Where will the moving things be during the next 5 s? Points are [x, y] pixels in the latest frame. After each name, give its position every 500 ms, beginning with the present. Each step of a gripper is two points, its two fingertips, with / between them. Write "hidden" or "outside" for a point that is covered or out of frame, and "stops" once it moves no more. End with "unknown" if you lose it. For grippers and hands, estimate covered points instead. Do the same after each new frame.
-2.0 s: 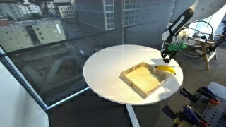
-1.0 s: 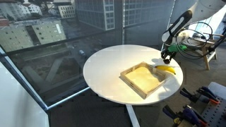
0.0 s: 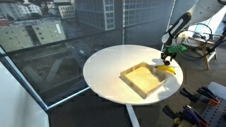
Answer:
gripper: [171, 61]/[164, 62] [172, 60]/[163, 61] [172, 59]/[163, 61] [172, 57]/[163, 58] [172, 55]/[164, 56] [174, 52]/[165, 53] [175, 50]/[165, 51] [174, 48]/[165, 49] [173, 47]/[164, 48] [173, 46]/[164, 47] [173, 45]/[164, 46]

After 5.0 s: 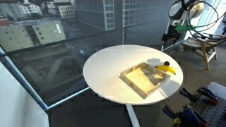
gripper: [173, 45]/[164, 46] [174, 43]/[165, 44] [175, 41]/[166, 42] [177, 40]/[168, 41] [179, 40]/[170, 42] [180, 41]/[172, 43] [180, 42]/[172, 43] [179, 42]/[171, 43] [175, 41]/[168, 43] [174, 39]/[166, 41] [171, 36]/[164, 38]

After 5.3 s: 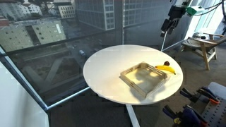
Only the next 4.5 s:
gripper: [169, 35]/[162, 37] [169, 34]/[162, 37] [171, 33]/[165, 36] [173, 32]/[167, 35] [176, 32]/[168, 35] [179, 32]/[171, 34] [181, 30]/[173, 32] [182, 27]/[174, 29] stops

